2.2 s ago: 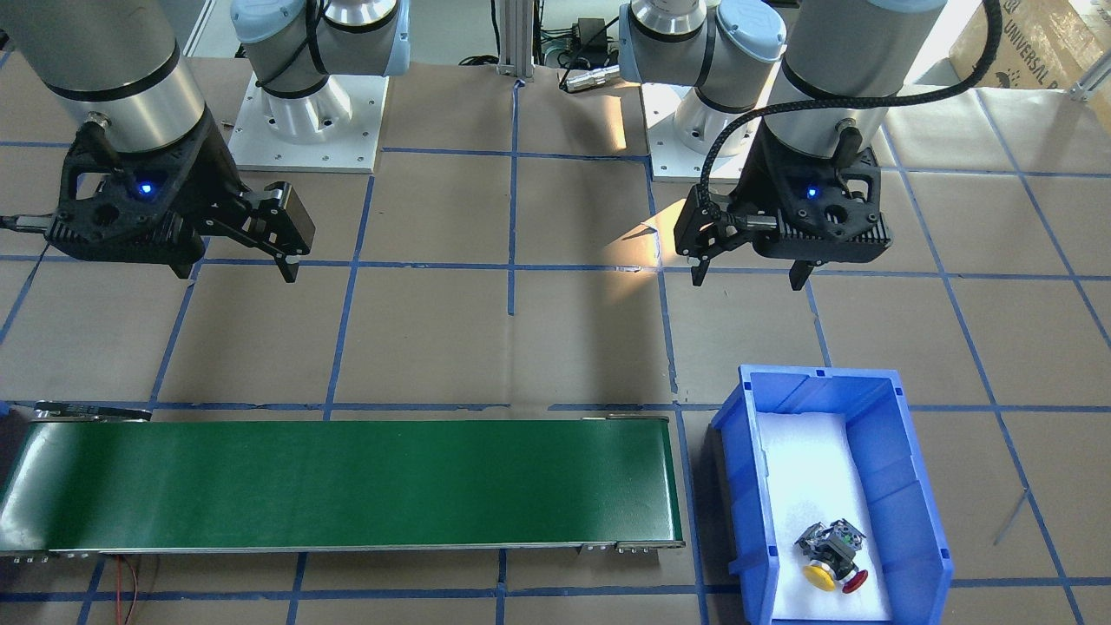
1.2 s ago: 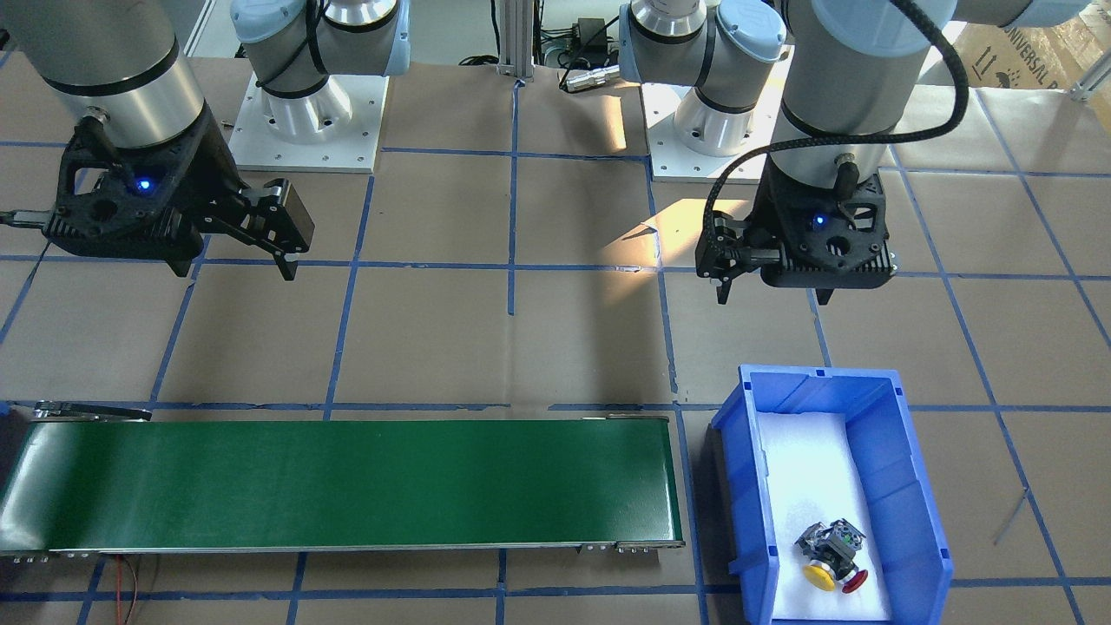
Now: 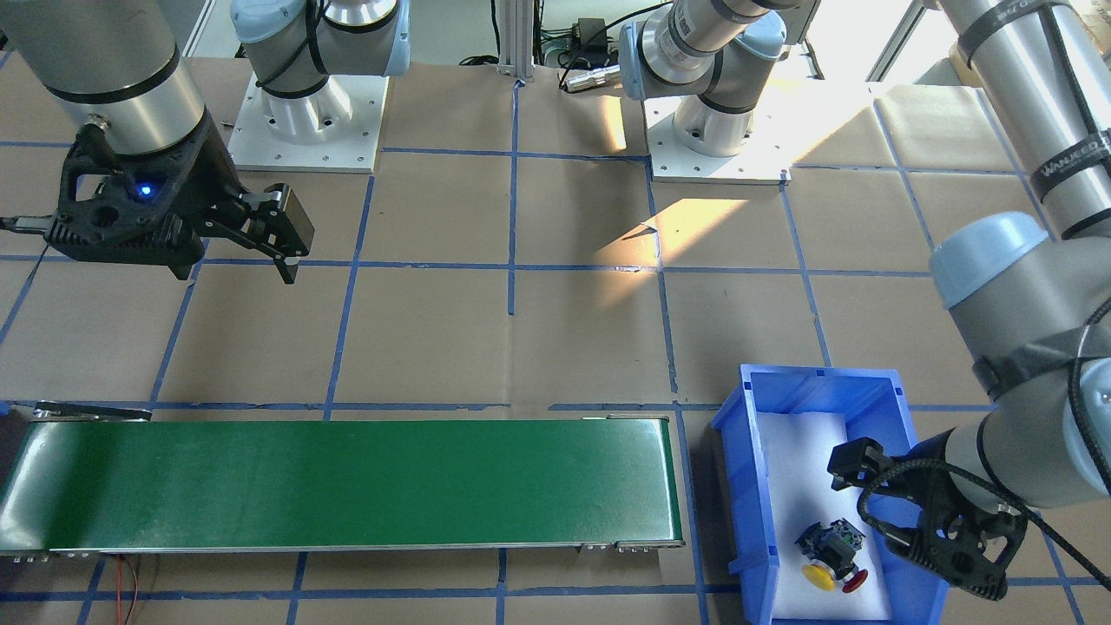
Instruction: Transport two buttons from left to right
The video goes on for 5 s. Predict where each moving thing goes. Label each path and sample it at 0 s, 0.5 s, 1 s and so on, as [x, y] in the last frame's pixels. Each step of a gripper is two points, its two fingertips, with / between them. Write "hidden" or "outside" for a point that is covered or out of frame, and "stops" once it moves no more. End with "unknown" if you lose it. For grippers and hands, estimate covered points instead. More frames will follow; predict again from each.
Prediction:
yellow push button: [831, 554] [831, 554] [835, 555] [826, 551] [779, 534] [731, 517] [671, 501] [598, 487] [564, 479] [555, 477] [545, 476]
robot's left gripper: [916, 518]/[838, 480] [876, 570]/[805, 531] [864, 583]/[798, 546] [859, 570]/[826, 552] [874, 559]/[840, 544] [814, 518]/[776, 512] [642, 507]/[608, 512] [588, 491]/[556, 495] [586, 477]/[554, 480] [619, 481]/[555, 490] [763, 493]/[688, 516]

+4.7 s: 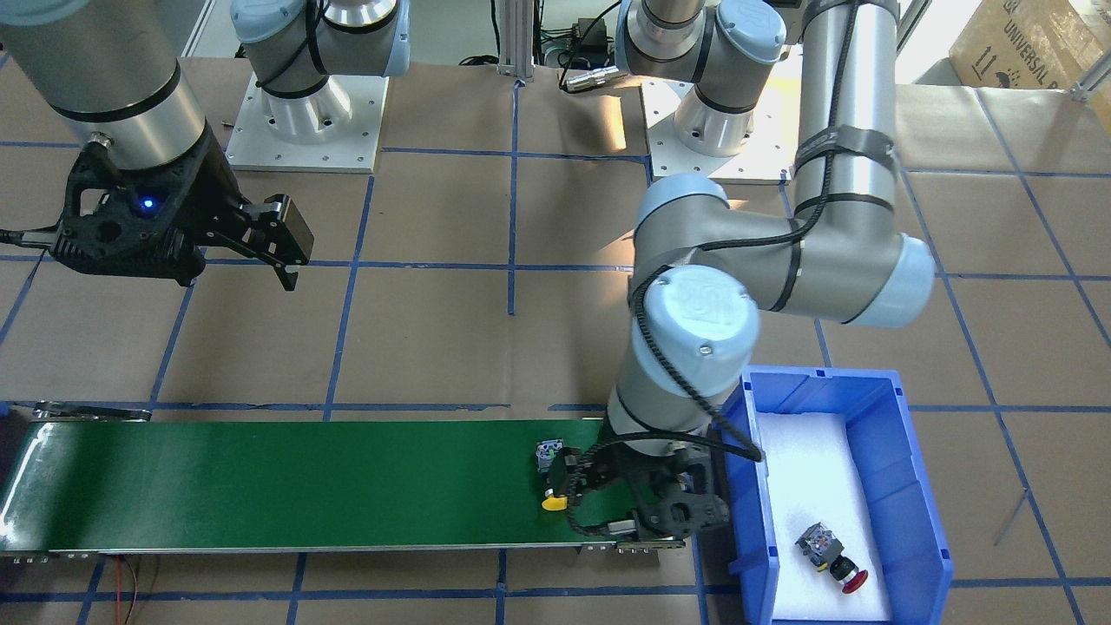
yellow push button: [552, 476] [542, 476] [532, 476] [523, 476] [511, 476] [500, 476] [489, 476] [479, 476] [468, 476] [458, 476] [448, 476]
red push button: [831, 557] [831, 557] [831, 557] [831, 557] [844, 546] [857, 535] [791, 516] [653, 489] [622, 480] [606, 473] [591, 466]
robot's left gripper: [651, 483]/[575, 495] [812, 495]/[742, 526] [885, 503]/[838, 548] [854, 511]/[811, 552] [848, 535]/[818, 563] [851, 539]/[830, 557] [821, 480]/[794, 496] [662, 471]/[629, 476] [621, 475]/[589, 475] [609, 458]/[578, 457] [625, 459]/[576, 457]

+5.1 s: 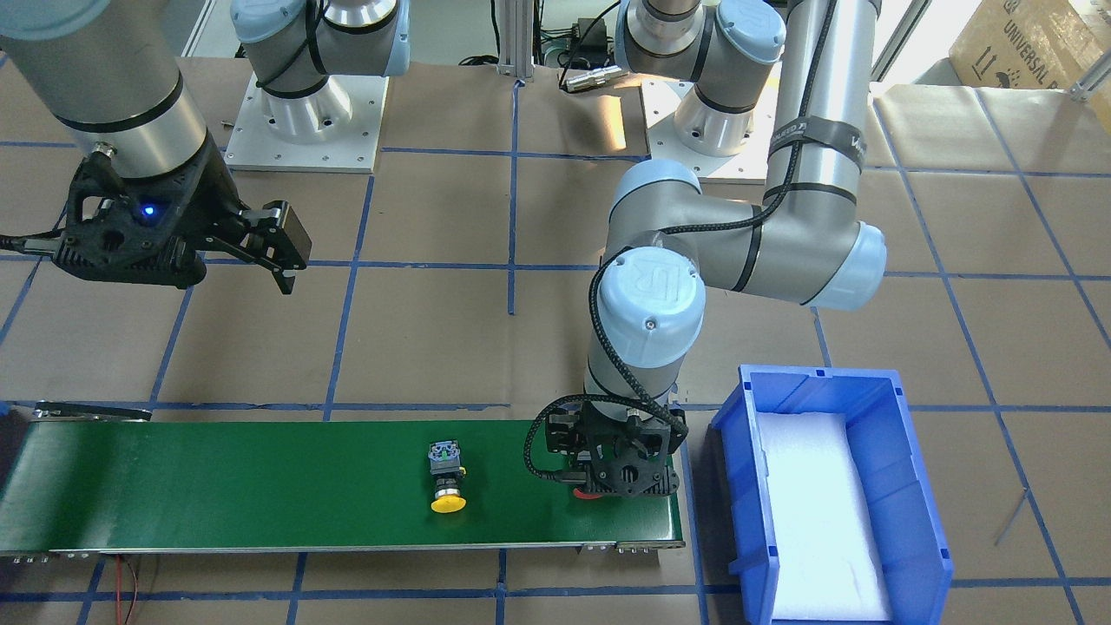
yellow push button: [446, 476] [435, 476] [424, 477] [413, 477] [403, 477] [392, 477] [381, 477] [369, 477] [359, 477] [350, 477] [340, 477]
red push button: [588, 465] [577, 465] [566, 465] [555, 465] [545, 465] [535, 465] [524, 465] [513, 465] [504, 466] [494, 466] [484, 467]
robot's left gripper: [634, 455]/[579, 454] [737, 346]/[652, 345] [769, 255]/[687, 249] [759, 235]/[679, 226] stops
robot's right gripper: [287, 287]/[191, 282] [281, 288]/[186, 283] [286, 303]/[192, 297] [288, 299]/[194, 294] [298, 275]/[206, 272] [301, 261]/[210, 258] [301, 262]/[209, 259] [302, 262]/[210, 259] [302, 263]/[211, 260] [302, 264]/[210, 261] [293, 272]/[202, 269]

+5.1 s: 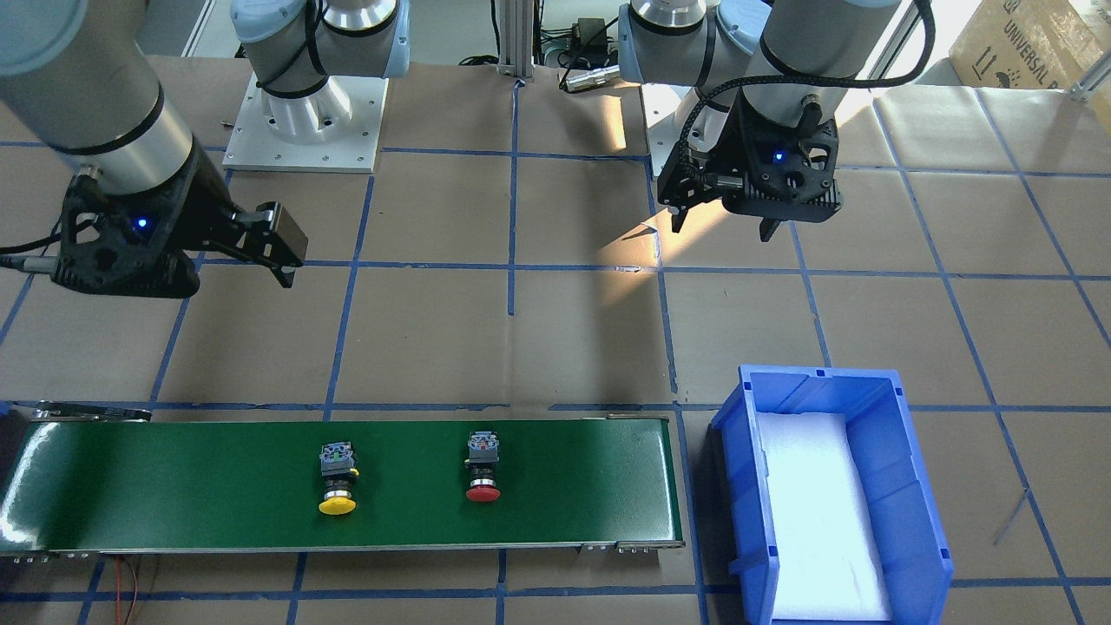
yellow push button: [339, 477] [327, 477] [315, 477] [303, 478] [292, 478] [280, 479] [272, 480] [264, 480] [257, 481] [155, 477] [26, 473]
red push button: [483, 467] [471, 467] [459, 467] [447, 467] [437, 468] [426, 469] [416, 469] [406, 469] [396, 469] [386, 469] [376, 469]
robot's right gripper: [284, 284]/[193, 281] [219, 404]/[127, 397] [212, 444]/[126, 442] [220, 456]/[137, 456] [230, 460]/[147, 460] [280, 462]/[199, 464] [292, 468]/[214, 470] [298, 467]/[221, 470] [291, 466]/[232, 469] [260, 472]/[226, 473] [74, 460]/[32, 464]

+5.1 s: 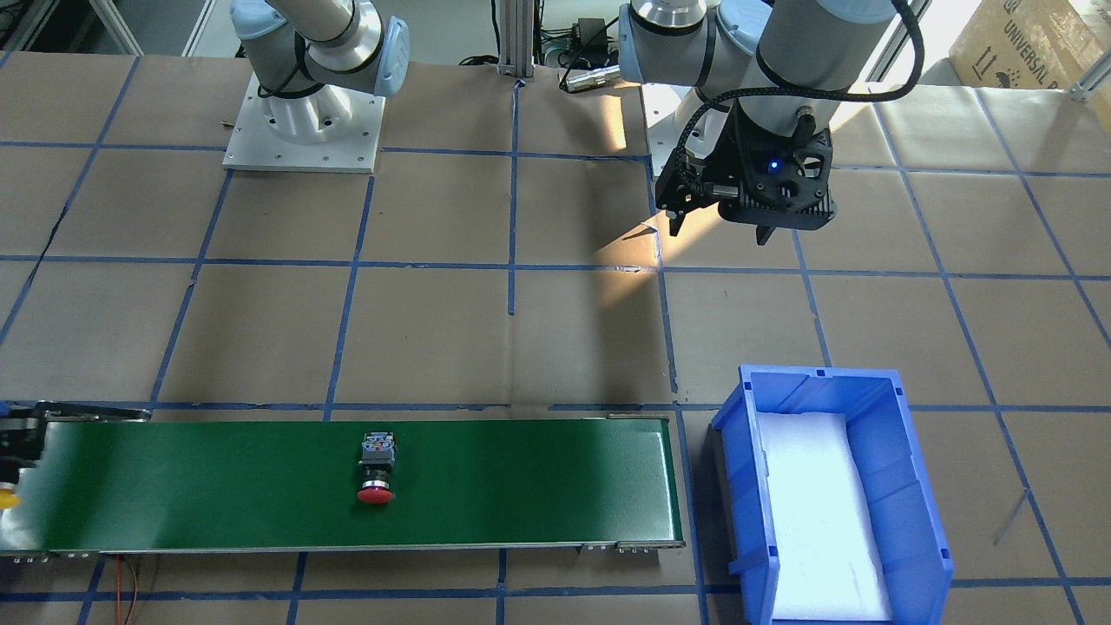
red push button: [375, 469] [366, 469] [357, 469] [347, 469] [337, 469] [327, 469] [317, 469] [307, 469] [297, 469] [286, 469] [276, 469]
robot's right gripper: [35, 452]/outside outside outside outside outside outside outside [125, 427]/[34, 426] [201, 408]/[117, 405] [215, 418]/[135, 416] [219, 426]/[139, 425]

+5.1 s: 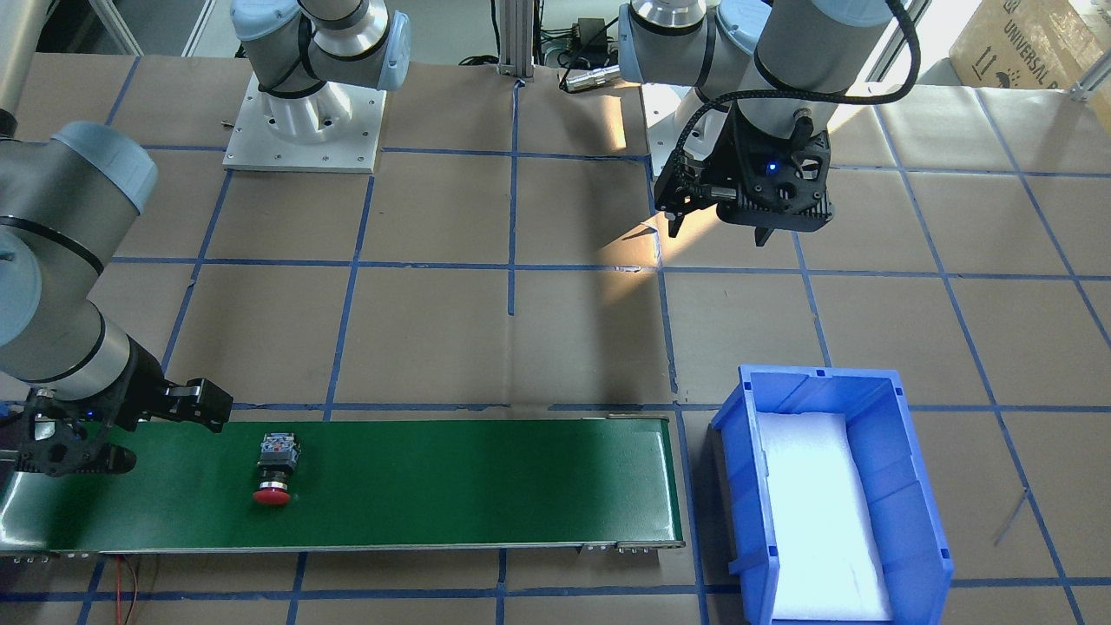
red push button: [274, 469] [265, 470] [257, 470] [248, 470] [221, 470] [169, 470] hidden hidden hidden hidden hidden
robot's right gripper: [219, 426]/[140, 425] [246, 449]/[166, 449] [286, 457]/[207, 460] [287, 449]/[211, 451] [281, 446]/[224, 448] [252, 450]/[218, 452] [77, 423]/[34, 427] outside outside outside outside

